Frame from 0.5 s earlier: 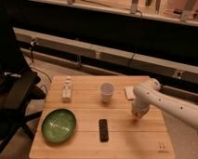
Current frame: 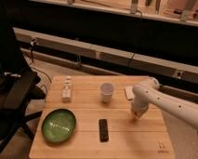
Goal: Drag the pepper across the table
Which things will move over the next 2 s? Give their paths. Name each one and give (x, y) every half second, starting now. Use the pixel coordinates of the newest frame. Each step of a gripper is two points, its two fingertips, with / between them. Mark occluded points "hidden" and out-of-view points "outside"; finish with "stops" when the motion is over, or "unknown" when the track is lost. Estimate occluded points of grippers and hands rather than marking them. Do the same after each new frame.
small red pepper: (135, 116) (135, 115) (134, 114) (134, 113) (134, 111)
robot's right gripper: (136, 117)/(135, 116) (136, 116)/(135, 115) (135, 115)/(134, 114) (135, 114)/(134, 113) (134, 112)/(133, 112)

